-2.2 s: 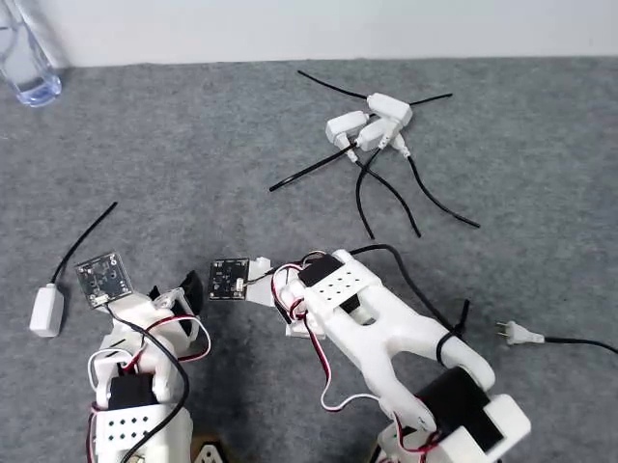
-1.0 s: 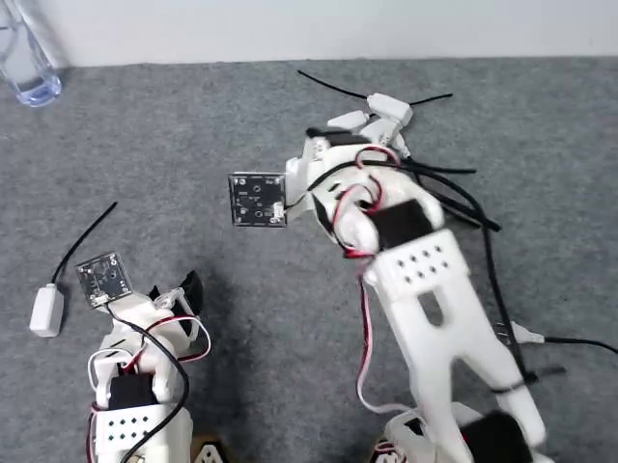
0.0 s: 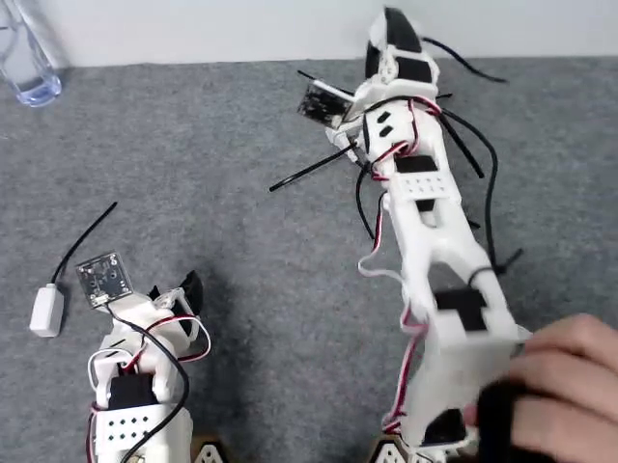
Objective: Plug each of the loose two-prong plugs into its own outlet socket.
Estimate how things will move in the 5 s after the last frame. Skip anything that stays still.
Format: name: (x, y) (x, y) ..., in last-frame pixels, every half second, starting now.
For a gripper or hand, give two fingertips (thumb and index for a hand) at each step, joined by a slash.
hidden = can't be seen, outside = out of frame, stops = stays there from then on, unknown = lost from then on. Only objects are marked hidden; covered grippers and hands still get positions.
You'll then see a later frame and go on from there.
white socket with inserted plug: (394, 42) (423, 87) (433, 112) (435, 118) stops
left gripper: (155, 287)/(194, 271) (155, 287)/(194, 271) (155, 287)/(194, 271) (155, 287)/(194, 271) (146, 289)/(184, 271) (131, 292)/(169, 272) (115, 293)/(154, 273) (74, 295)/(115, 277) (49, 296)/(87, 284) (27, 297)/(61, 292) (6, 299)/(36, 299)
right gripper: (370, 46)/(387, 9) (400, 75)/(429, 48) (412, 93)/(449, 67) (429, 124)/(472, 106) (458, 188)/(497, 175) (470, 248)/(504, 246) (458, 306)/(489, 308) (449, 334)/(479, 336) (446, 340)/(476, 342) stops
human hand: (466, 415)/(517, 349) (479, 401)/(509, 360) (492, 410)/(504, 376) outside outside outside outside outside outside outside outside

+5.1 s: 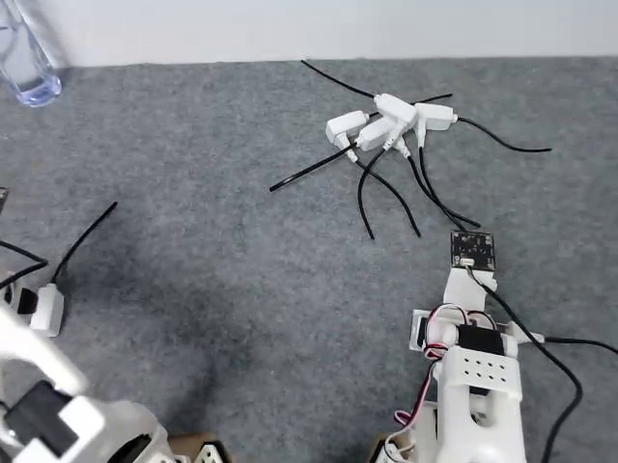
white outlet socket with black cord: (46, 311) (46, 311) (46, 311) (44, 297) (31, 230) hidden (309, 298) (322, 315) (317, 321) (320, 319) (328, 313)
left gripper: (2, 299)/(31, 301) (12, 301)/(43, 304) (21, 303)/(54, 308) (26, 293)/(62, 300) (14, 235)/(52, 247) (169, 254)/(184, 282) (301, 283)/(295, 316) (318, 298)/(310, 331) (316, 305)/(308, 337) (316, 299)/(305, 331) (322, 291)/(306, 322)
right gripper: (444, 340)/(473, 342) (444, 340)/(473, 342) (444, 340)/(473, 342) (444, 340)/(473, 342) (444, 340)/(473, 342) (462, 339)/(489, 345) (491, 340)/(517, 352) (495, 342)/(520, 355) (492, 340)/(518, 354) stops

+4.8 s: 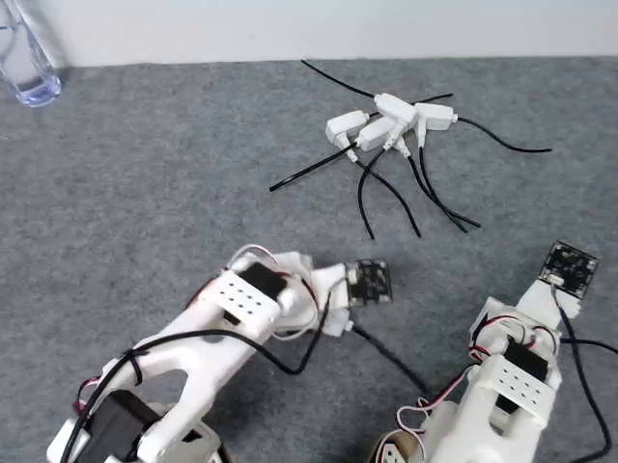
white outlet socket with black cord: (324, 316) (334, 309) (334, 309) (337, 307) (346, 301) (333, 314) (320, 325) (319, 307) (324, 265) (316, 273) (305, 294)
left gripper: (317, 294)/(303, 325) (330, 287)/(311, 316) (330, 291)/(307, 320) (341, 288)/(317, 318) (343, 285)/(324, 309) (328, 296)/(311, 322) (312, 305)/(297, 331) (309, 288)/(297, 311) (307, 254)/(307, 282) (302, 262)/(302, 295) (295, 282)/(294, 318)

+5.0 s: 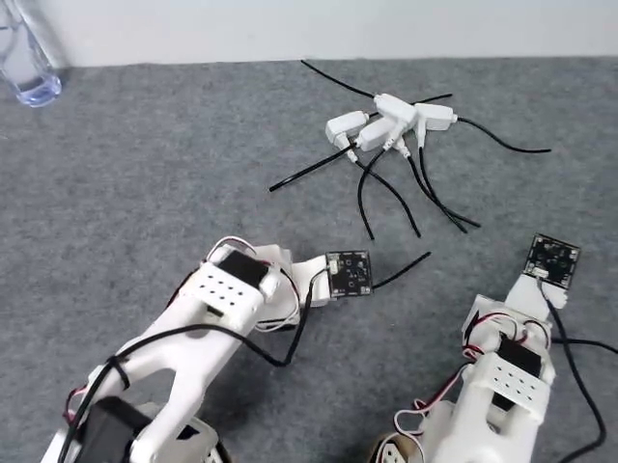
white outlet socket with black cord: (305, 294) (306, 294) (309, 298) (313, 305) (317, 307) (316, 308) (313, 311) (311, 315) (307, 296) (300, 296) (298, 296)
left gripper: (295, 282)/(294, 318) (296, 282)/(296, 316) (302, 286)/(303, 319) (308, 294)/(311, 329) (307, 300)/(314, 339) (304, 303)/(323, 344) (303, 304)/(320, 346) (302, 305)/(319, 347) (297, 280)/(302, 319) (294, 279)/(293, 324) (293, 280)/(303, 332)

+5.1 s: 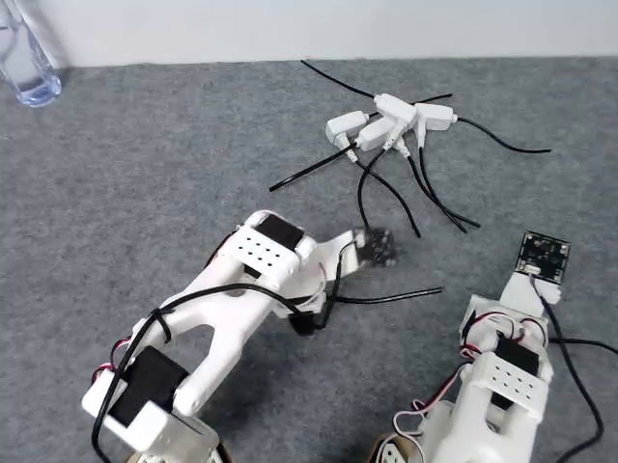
left gripper: (293, 280)/(306, 334) (271, 266)/(313, 285) (193, 290)/(235, 289) (183, 300)/(224, 299) (180, 299)/(221, 296) (178, 298)/(218, 293) stops
right gripper: (481, 335)/(508, 345) (481, 335)/(508, 346) (480, 337)/(507, 344) (483, 337)/(510, 330) (510, 335)/(528, 319) (536, 334)/(546, 307) (534, 339)/(537, 306) (522, 348)/(520, 314) (521, 351)/(517, 320) (521, 348)/(517, 322) (521, 344)/(519, 323)

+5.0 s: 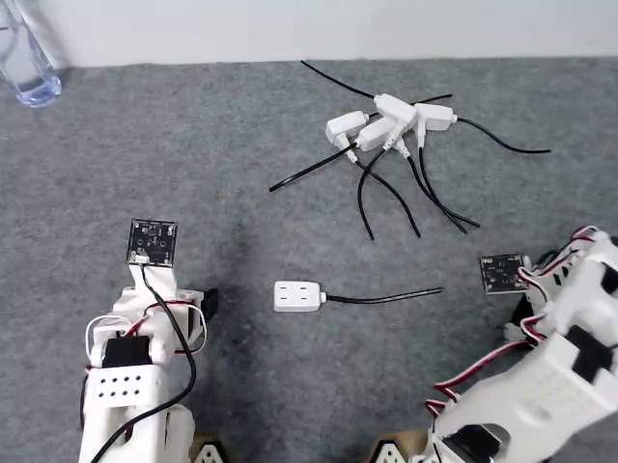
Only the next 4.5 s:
white two-prong plug with black cord: (522, 334) (500, 320) (396, 289) (361, 263) (342, 267) (336, 287) (323, 307) (321, 299) (319, 296) (317, 293)
left gripper: (177, 295)/(216, 289) (193, 289)/(237, 290) (231, 259)/(283, 256) (251, 265)/(299, 255) (260, 265)/(308, 261) (249, 261)/(298, 256) (252, 264)/(299, 260) (248, 261)/(295, 258) stops
right gripper: (521, 344)/(519, 323) (503, 330)/(504, 310) (399, 300)/(402, 280) (363, 274)/(369, 255) (343, 278)/(350, 259) (334, 298)/(341, 279) (321, 316)/(327, 297) (319, 309)/(325, 289) (317, 305)/(324, 286) (316, 303)/(322, 284)

